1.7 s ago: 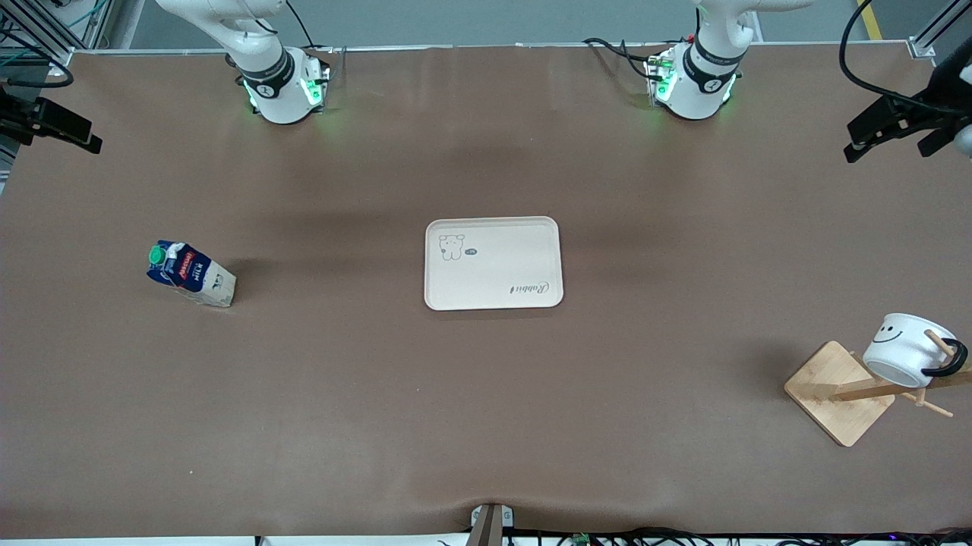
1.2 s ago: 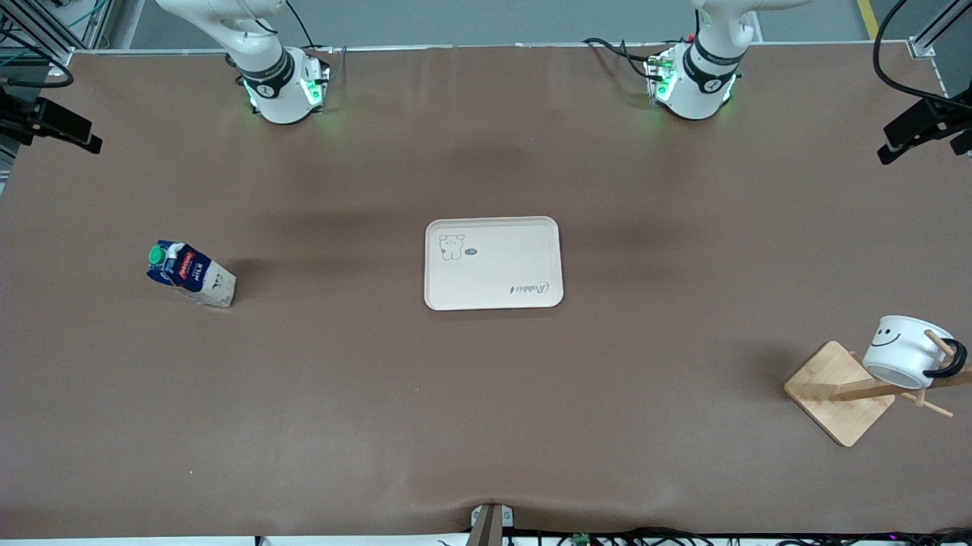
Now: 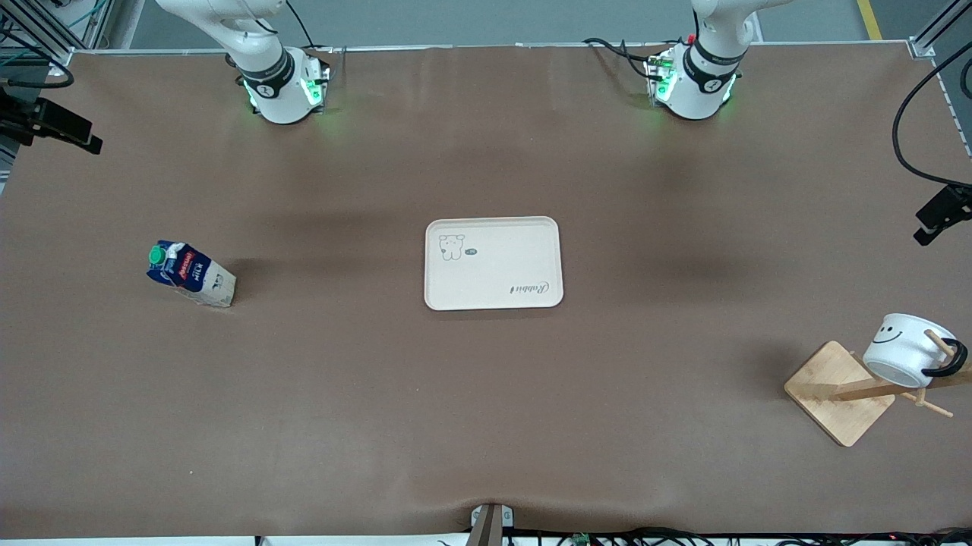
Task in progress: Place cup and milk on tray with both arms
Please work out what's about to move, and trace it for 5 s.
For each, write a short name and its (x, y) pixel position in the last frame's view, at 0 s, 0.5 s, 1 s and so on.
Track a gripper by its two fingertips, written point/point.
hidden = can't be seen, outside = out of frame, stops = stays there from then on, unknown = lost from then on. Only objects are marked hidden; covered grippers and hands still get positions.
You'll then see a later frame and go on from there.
white smiley cup: (910, 352) (910, 352) (910, 352) (910, 353) (910, 357) (910, 361) (906, 353) (903, 345) (889, 320) (834, 296) (765, 286)
robot's left gripper: (922, 242)/outside (912, 263)/(965, 256) (910, 282)/(956, 277) (909, 304)/(950, 300) (904, 330)/(942, 327) (893, 350)/(926, 347) (893, 354)/(907, 353) (882, 349)/(887, 349) (861, 311)/(865, 312) (816, 288)/(819, 288) (735, 277)/(738, 277)
robot's right gripper: (35, 140)/(97, 147) (35, 140)/(97, 147) (39, 144)/(101, 151) (40, 144)/(102, 151) (42, 146)/(104, 152) (41, 146)/(103, 152) (37, 146)/(100, 152) (44, 146)/(105, 151) (47, 149)/(108, 152) (75, 185)/(129, 191) (83, 198)/(134, 205)

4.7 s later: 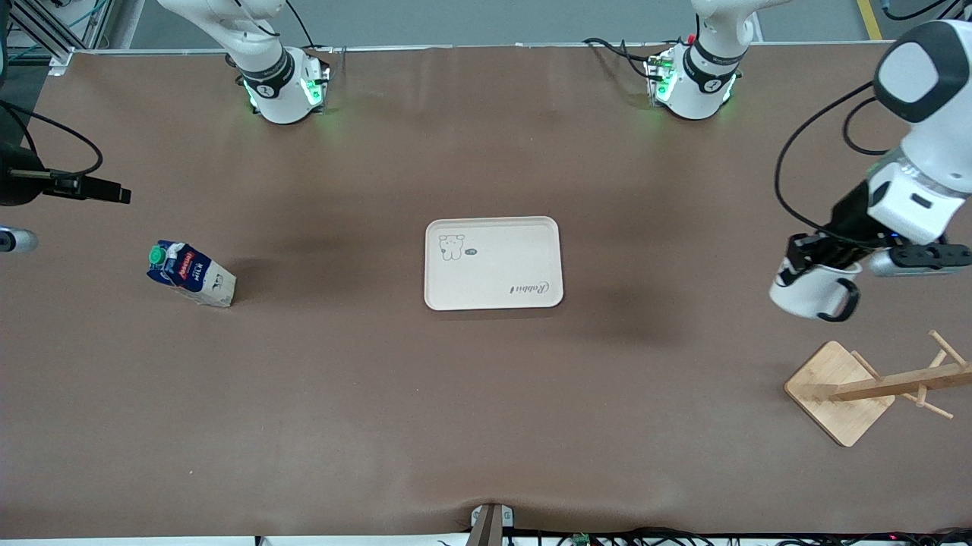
white smiley cup: (812, 290) (741, 284) (678, 278) (622, 271) (587, 258) (557, 248) (542, 245) stops
blue and white milk carton: (191, 273) (191, 273) (191, 273) (191, 273) (191, 273) (191, 273) (194, 271) (186, 255) (201, 238) (310, 230) (420, 240)
robot's left gripper: (786, 281)/(789, 281) (713, 278)/(716, 277) (653, 276)/(656, 275) (597, 274)/(600, 272) (562, 271)/(565, 269) (531, 262)/(533, 260) (517, 250)/(520, 248) (518, 252)/(520, 251) (508, 266)/(529, 251) (518, 276)/(552, 250) (601, 279)/(641, 249)
robot's right gripper: (75, 190)/(128, 196) (87, 204)/(138, 212) (107, 219)/(154, 227) (120, 239)/(164, 248) (126, 255)/(170, 262) (144, 259)/(186, 264) (156, 260)/(180, 261) (146, 244)/(170, 244) (157, 229)/(182, 226) (272, 215)/(299, 214) (394, 214)/(420, 215)

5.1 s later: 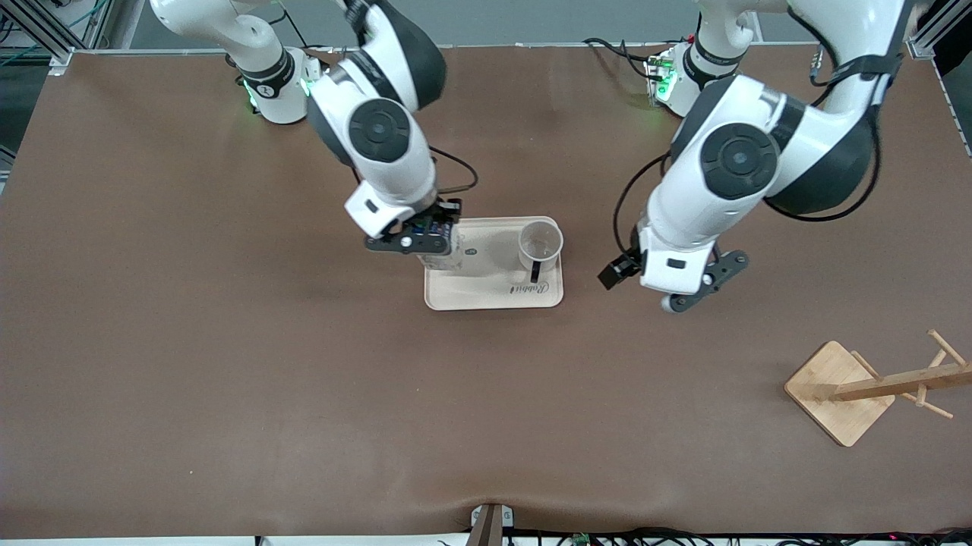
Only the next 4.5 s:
robot's left gripper: (611, 279)/(652, 250) (704, 277)/(753, 252) (787, 270)/(842, 253) (825, 258)/(884, 241) (850, 225)/(918, 213) (853, 196)/(923, 185) (849, 197)/(918, 186) (824, 193)/(890, 186) (822, 192)/(888, 185) (818, 186)/(884, 179)
robot's right gripper: (413, 219)/(438, 220) (437, 234)/(461, 235) (439, 236)/(470, 237) (427, 229)/(474, 231) (396, 228)/(448, 232) (235, 200)/(293, 221) (79, 169)/(138, 191) outside/(63, 186) (11, 171)/(74, 174) (14, 169)/(77, 171)

